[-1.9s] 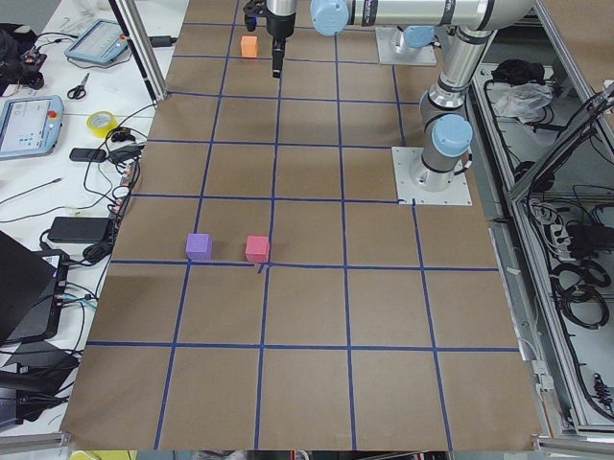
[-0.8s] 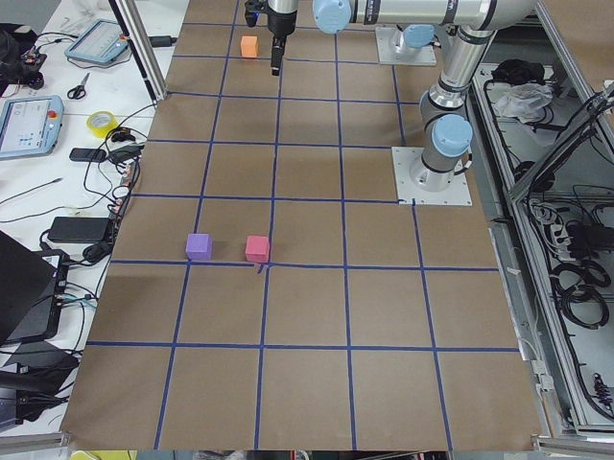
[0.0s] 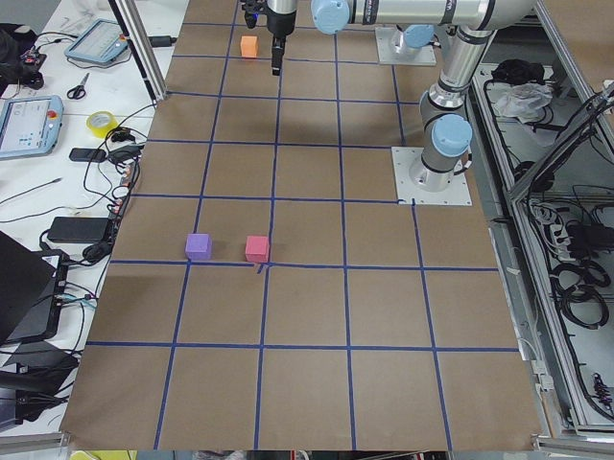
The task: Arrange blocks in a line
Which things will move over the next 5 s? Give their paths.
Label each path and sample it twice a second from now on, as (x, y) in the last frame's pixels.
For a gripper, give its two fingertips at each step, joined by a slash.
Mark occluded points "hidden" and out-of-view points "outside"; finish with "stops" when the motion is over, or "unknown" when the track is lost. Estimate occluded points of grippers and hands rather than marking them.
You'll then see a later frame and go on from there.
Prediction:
orange block: (249, 47) (249, 47) (249, 47) (249, 47) (247, 45) (245, 51) (249, 71) (251, 88) (250, 91) (248, 94) (248, 96)
robot's right gripper: (247, 8)/outside (242, 34)/(245, 21) (246, 46)/(248, 33) (250, 54)/(251, 41) (251, 53)/(252, 44) (245, 55)/(247, 47) (251, 79)/(254, 71) (254, 96)/(256, 87) (251, 99)/(253, 91) stops

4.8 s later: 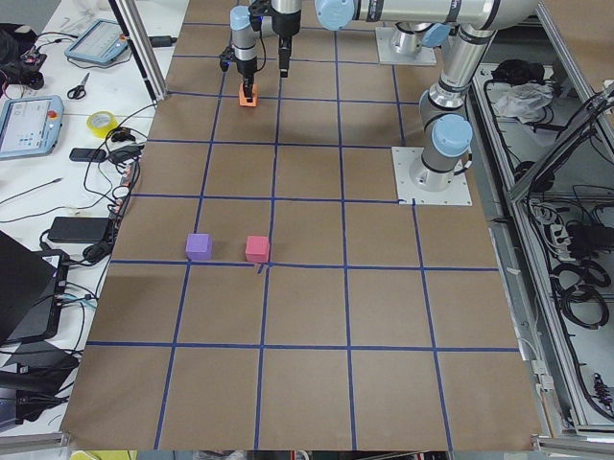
robot's left gripper: (284, 78)/(285, 59) (284, 78)/(286, 59) (286, 79)/(287, 60) (287, 80)/(287, 61) (284, 81)/(285, 63) (251, 90)/(255, 72) (234, 97)/(239, 80) (232, 95)/(234, 79) (239, 101)/(239, 84) (245, 108)/(245, 92) (247, 106)/(247, 96)
robot's right gripper: (250, 103)/(252, 94) (247, 102)/(250, 88) (241, 60)/(245, 48) outside outside outside outside outside outside outside outside

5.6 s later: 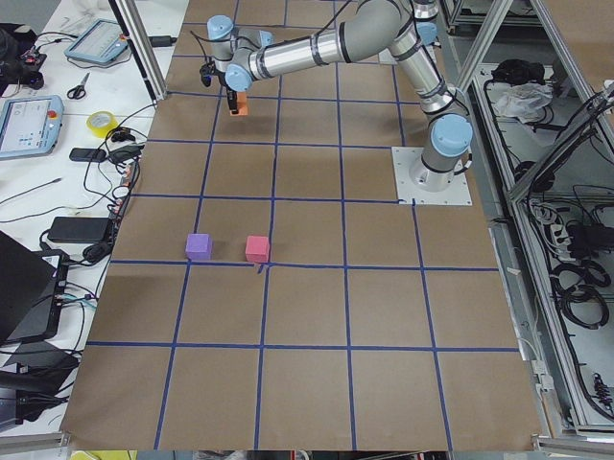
orange block: (239, 103) (234, 148) (230, 192) (225, 236) (227, 240) (229, 244) stops
robot's left gripper: (229, 123)/(228, 114) (210, 166)/(209, 154) (208, 215)/(211, 202) (219, 246)/(222, 231) (223, 252)/(226, 237) (226, 255)/(229, 241) stops

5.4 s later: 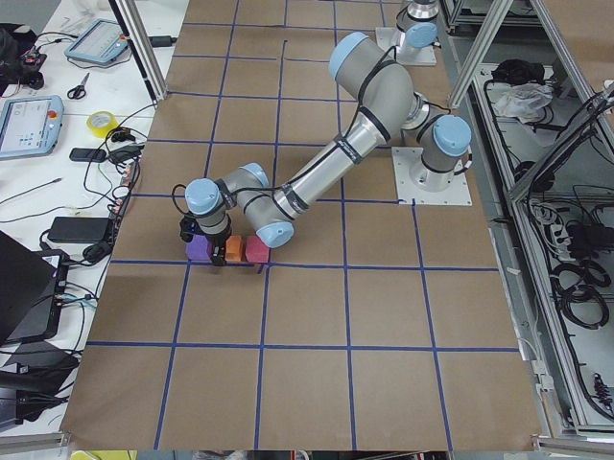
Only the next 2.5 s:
robot's left gripper: (223, 261)/(227, 237) (217, 228)/(224, 202) (237, 147)/(243, 123) (256, 79)/(262, 60) (278, 69)/(282, 51) (279, 74)/(279, 56)

